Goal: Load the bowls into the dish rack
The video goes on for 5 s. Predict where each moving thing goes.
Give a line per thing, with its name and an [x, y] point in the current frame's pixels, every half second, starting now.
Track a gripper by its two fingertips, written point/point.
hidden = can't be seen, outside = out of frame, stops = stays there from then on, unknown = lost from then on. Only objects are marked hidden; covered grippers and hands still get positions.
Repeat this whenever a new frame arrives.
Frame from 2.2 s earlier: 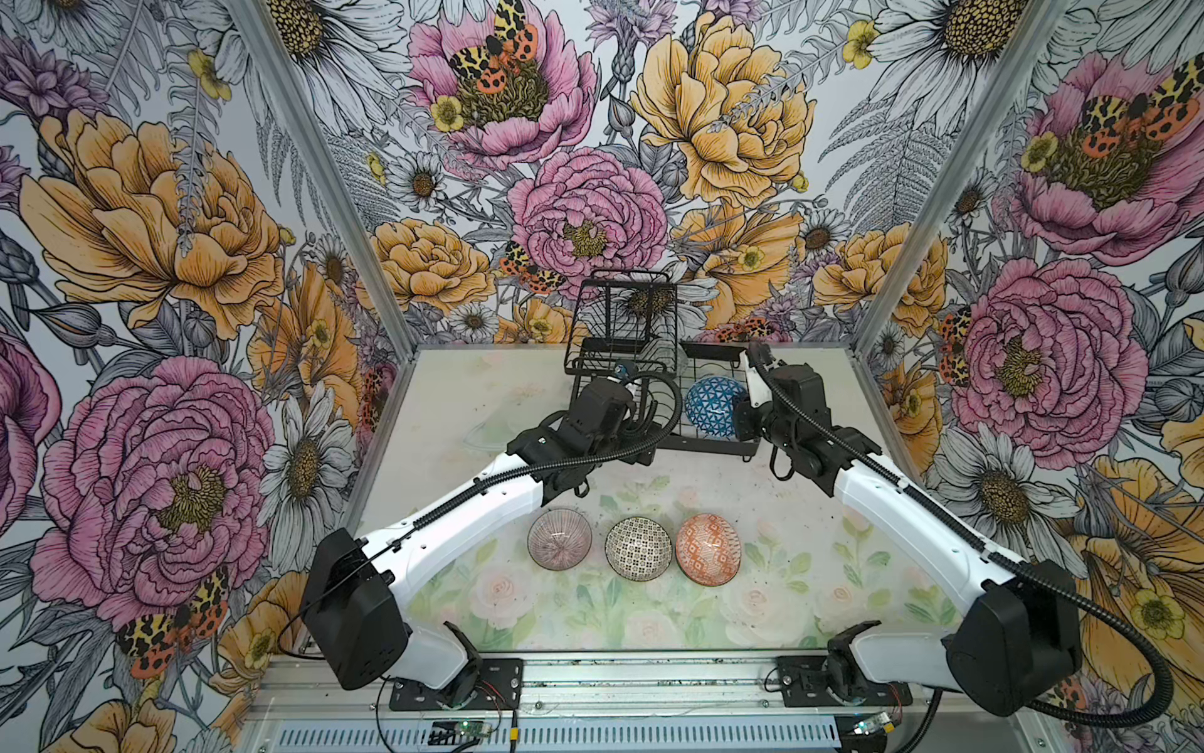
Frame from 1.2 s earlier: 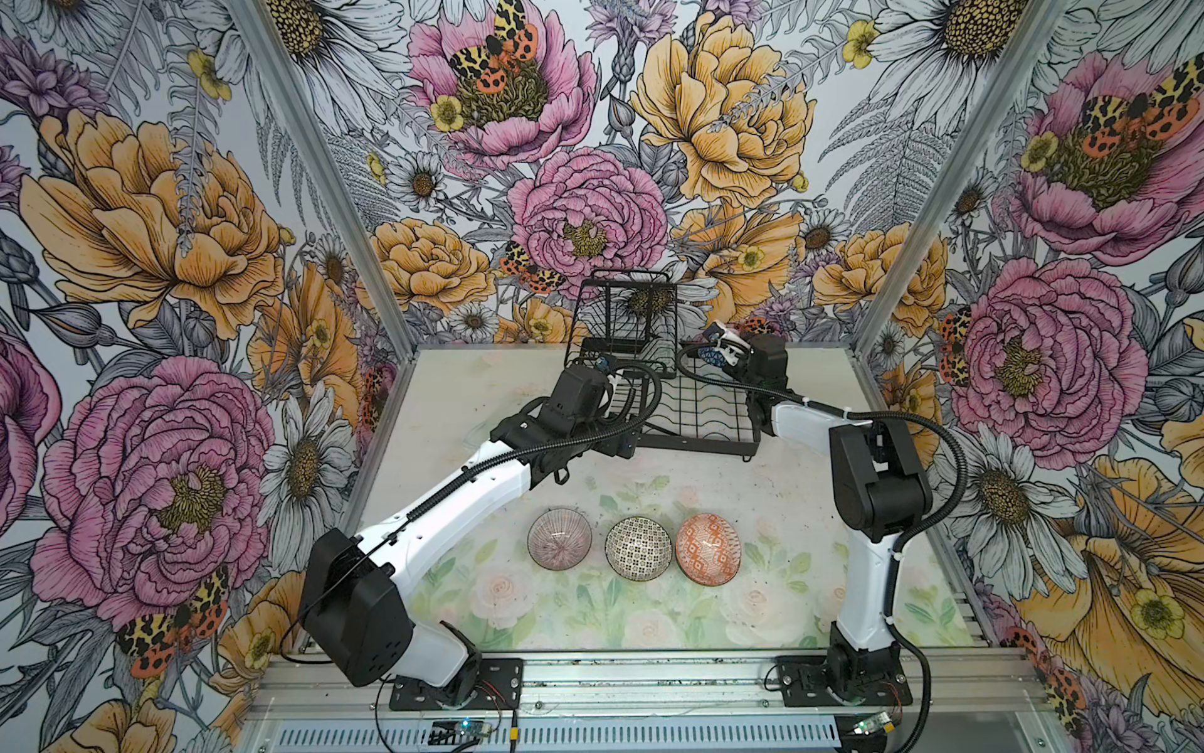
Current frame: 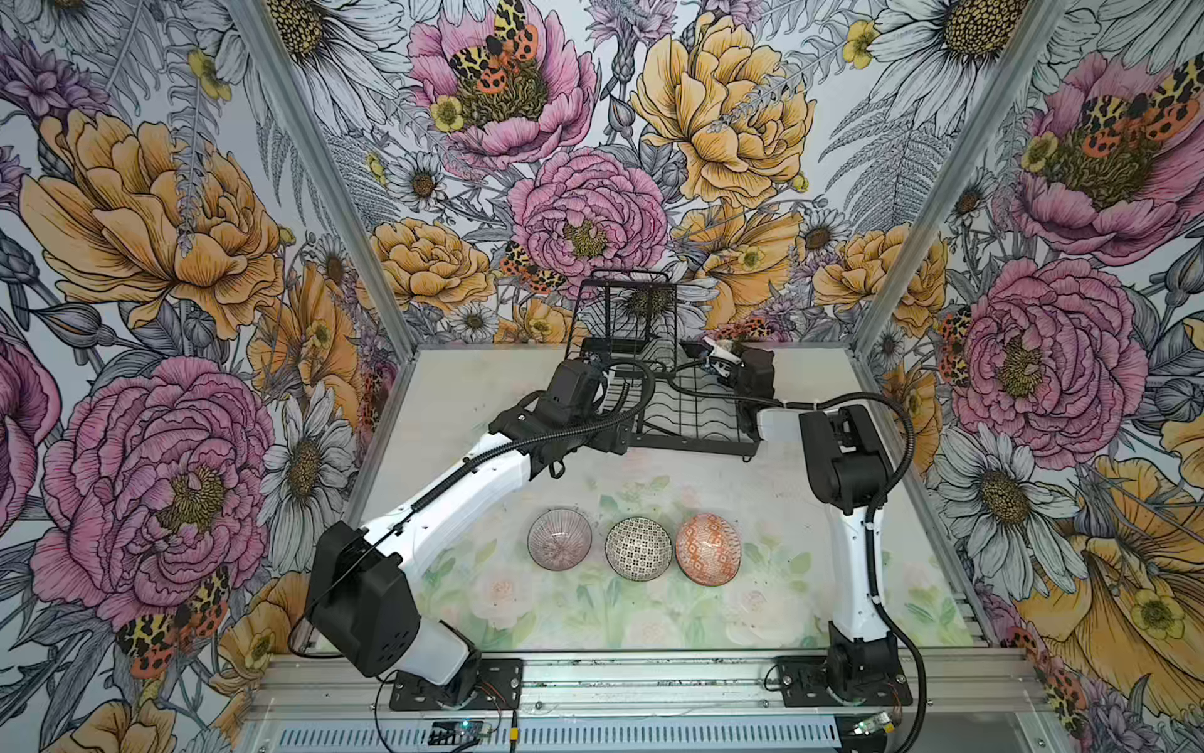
left gripper: [630, 420]/[625, 446] [630, 420]/[625, 446] [630, 420]/[625, 446] [628, 422]/[623, 449] [628, 429]/[622, 455] [637, 448]/[629, 474] [656, 478]/[645, 504] [686, 510]/[672, 535] [691, 525]/[676, 547] [694, 532]/[680, 549] [692, 537]/[683, 548]
right gripper: [687, 344]/[692, 358] [687, 344]/[692, 358] [685, 343]/[691, 361] [692, 343]/[695, 363] [702, 345]/[703, 369] [712, 368]/[716, 393] [723, 416]/[730, 439] stops

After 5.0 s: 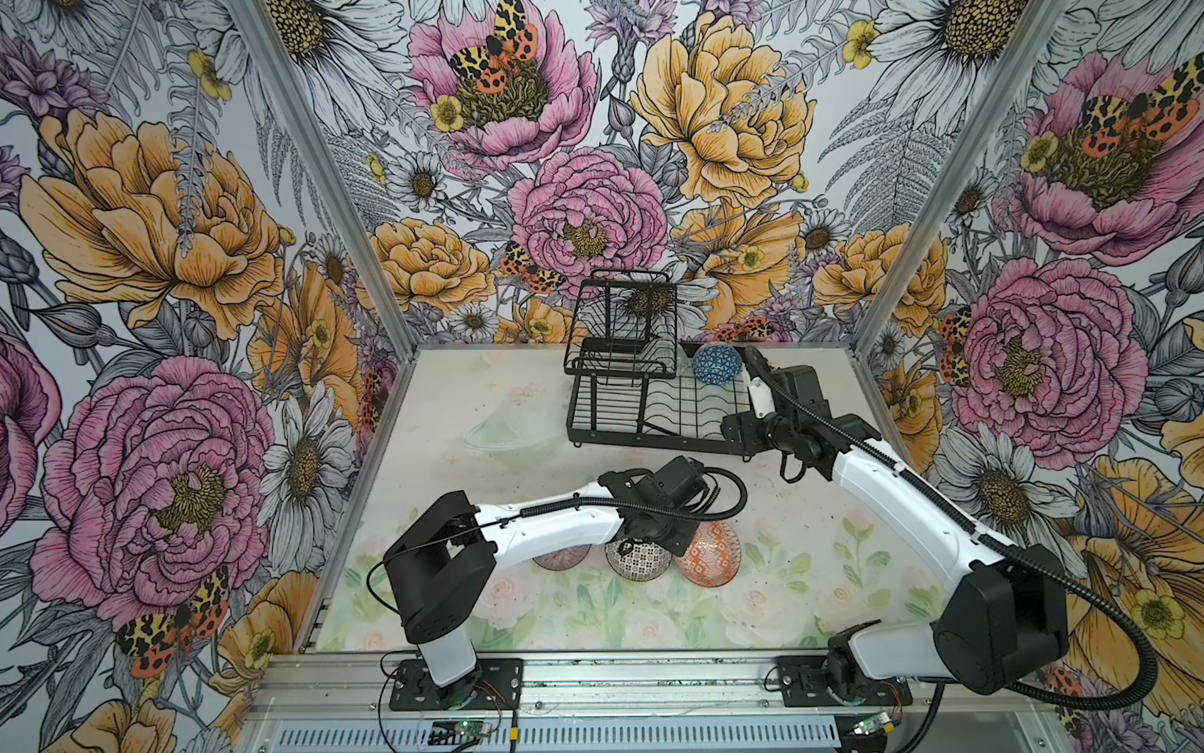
orange patterned bowl: [707, 548] [707, 544] [702, 527] [668, 461] [674, 431] [677, 425] [680, 421] [683, 416] [689, 404] [696, 391] [695, 385]
left gripper: [692, 537]/[683, 548] [696, 531]/[687, 544] [689, 516]/[679, 529] [653, 459]/[647, 471] [657, 439]/[653, 452] [661, 433]/[657, 446] [661, 429]/[658, 443] [662, 425]/[658, 439] [655, 428]/[650, 447] [648, 431]/[643, 455] [641, 431]/[635, 458]
right gripper: [724, 420]/[732, 442] [724, 422]/[732, 444] [732, 416]/[737, 441] [728, 416]/[739, 444] [694, 420]/[709, 448] [695, 416]/[704, 442] [699, 416]/[705, 435] [702, 416]/[705, 429] [699, 396]/[704, 408] [696, 375]/[703, 387] [687, 367]/[694, 378]

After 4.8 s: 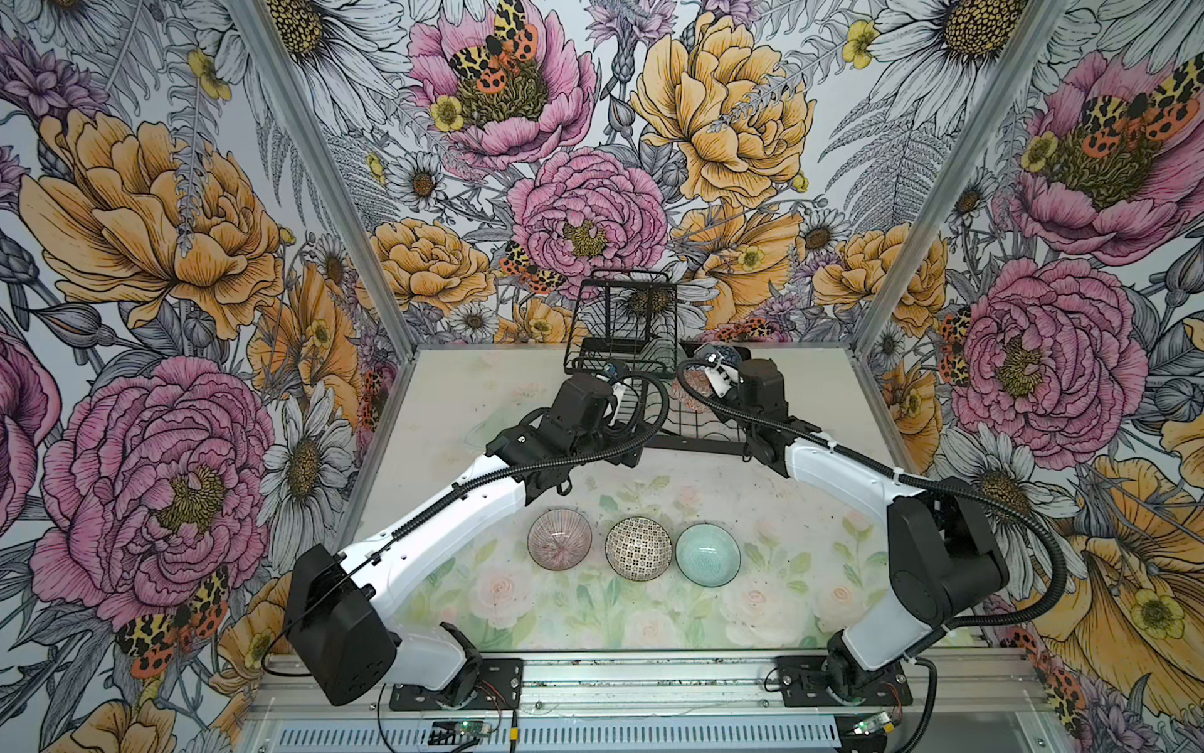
orange patterned bowl: [700, 384] [689, 386] [677, 384] [672, 384] stops
right gripper: [694, 363]/[702, 375] [677, 373]/[683, 384] [666, 371]/[670, 382] [661, 370]/[665, 381] [656, 369]/[659, 380] [652, 367]/[655, 379] [651, 367]/[655, 378] [651, 366]/[653, 383] stops

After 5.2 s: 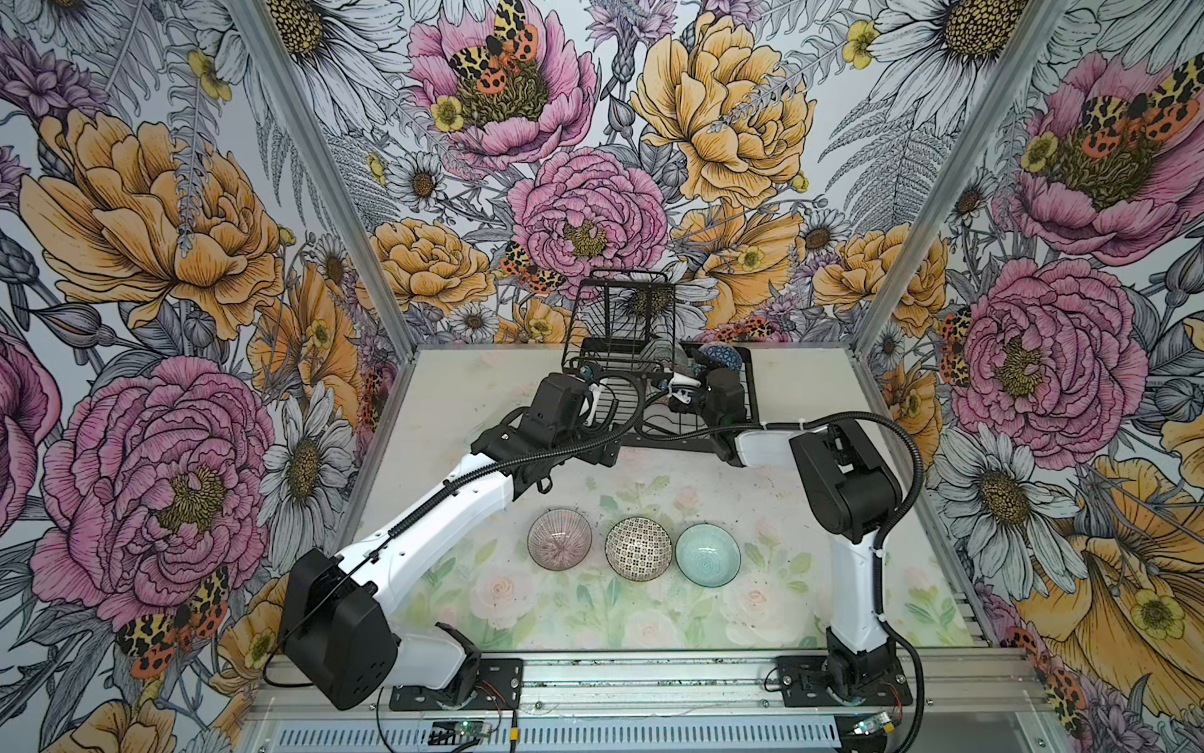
pink striped bowl: [559, 538] [559, 538] [559, 538] [559, 538] [559, 538] [560, 538] [563, 536] [566, 533] [586, 503] [617, 470] [654, 446]
left gripper: [621, 435]/[613, 463] [601, 447]/[596, 474] [580, 473]/[577, 498] [567, 499]/[564, 524] [561, 518]/[552, 543] [559, 531]/[547, 549] [553, 536]/[546, 547] [553, 533]/[547, 544] [570, 504]/[566, 515] [599, 472]/[595, 484] [635, 448]/[631, 459]
right gripper: [660, 371]/[662, 392] [680, 373]/[682, 396] [708, 378]/[711, 402] [718, 391]/[723, 418] [713, 399]/[718, 426] [711, 401]/[717, 427] [709, 401]/[717, 427] [709, 401]/[717, 427] [710, 401]/[718, 427] [710, 400]/[721, 427] [698, 407]/[712, 435]

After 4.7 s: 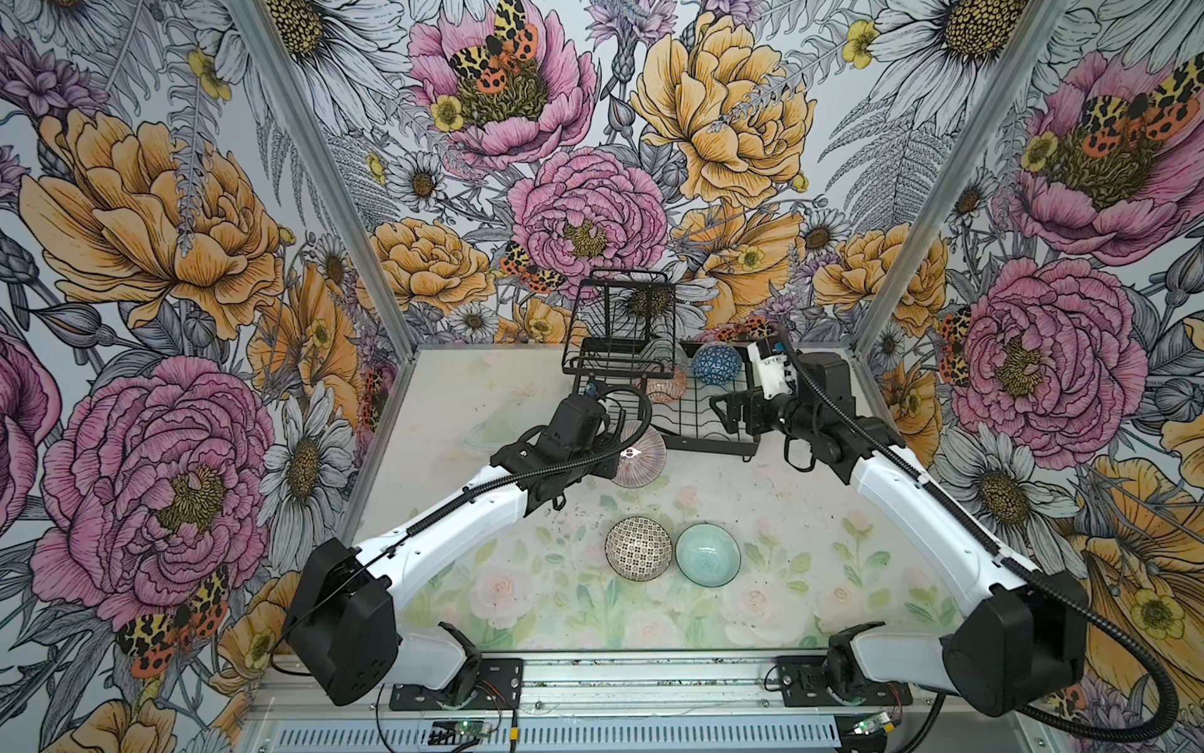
pink striped bowl: [634, 456] [671, 438] [681, 424] [683, 425] [685, 425] [692, 425] [707, 414] [720, 404] [721, 400] [715, 395] [711, 391]
left gripper: [615, 457]/[611, 469] [650, 439]/[646, 451] [662, 425]/[659, 437] [663, 425]/[660, 438] [666, 425]/[661, 441] [672, 425]/[664, 450] [659, 424]/[652, 449] [651, 424]/[643, 448] stops
right gripper: [709, 399]/[722, 427] [690, 413]/[703, 441] [682, 422]/[696, 446] [692, 422]/[701, 439] [701, 422]/[704, 435] [708, 419]/[711, 433] [722, 411]/[726, 424] [729, 397]/[733, 410] [722, 385]/[726, 398] [712, 380]/[716, 393] [704, 376]/[707, 389]

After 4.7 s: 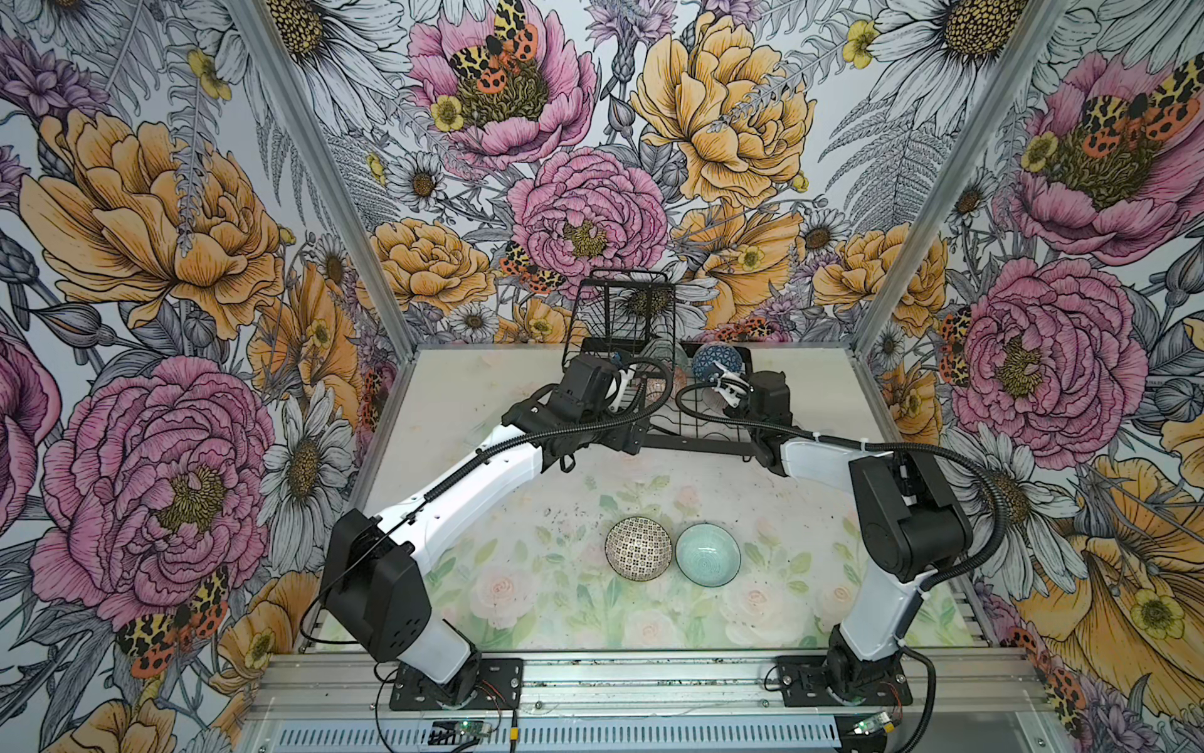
left gripper: [645, 425]/[638, 450] [643, 425]/[635, 450] [640, 424]/[633, 450] [640, 424]/[632, 450] [640, 424]/[632, 450] [640, 424]/[632, 450] [640, 424]/[632, 450] [638, 425]/[631, 451] [628, 428]/[620, 454] [620, 446]/[612, 473] [615, 474]/[608, 501]
right gripper: [709, 378]/[713, 392] [701, 374]/[704, 387] [692, 370]/[696, 383] [690, 369]/[694, 382] [689, 370]/[692, 384] [685, 373]/[685, 393] [685, 373]/[685, 393] [689, 371]/[691, 393] [699, 370]/[701, 395] [703, 385]/[706, 412] [701, 413]/[707, 439]

